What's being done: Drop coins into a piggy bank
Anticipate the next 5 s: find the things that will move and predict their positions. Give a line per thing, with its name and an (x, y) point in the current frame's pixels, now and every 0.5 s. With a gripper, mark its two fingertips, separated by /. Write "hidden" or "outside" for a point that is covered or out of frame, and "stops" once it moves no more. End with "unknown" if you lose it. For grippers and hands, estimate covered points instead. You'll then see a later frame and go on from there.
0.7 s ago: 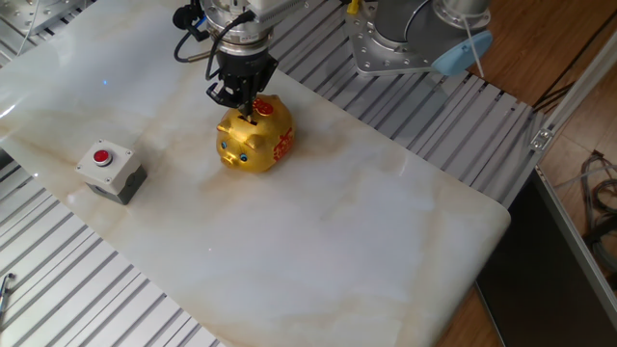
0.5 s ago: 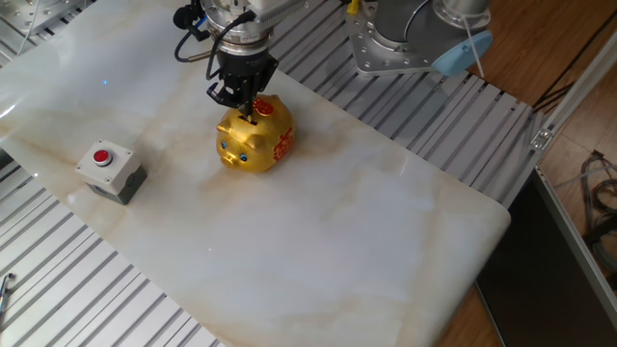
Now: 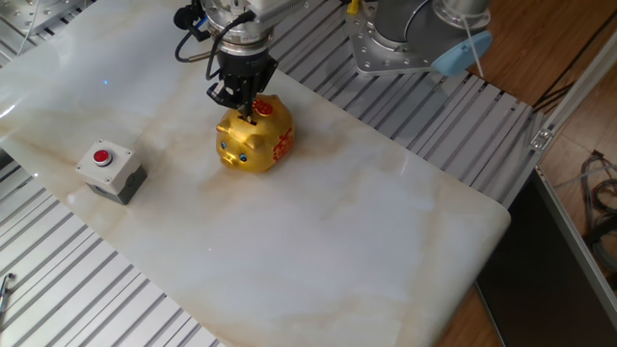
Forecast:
gripper: (247, 111)/(247, 111) (248, 111)/(248, 111) (251, 110)/(250, 110) (253, 109)/(253, 109) (248, 109)/(245, 110) (242, 100)/(226, 109) (241, 95)/(224, 104) (250, 94)/(234, 98) (258, 102)/(254, 101) (272, 114)/(272, 114) (263, 124)/(262, 124)

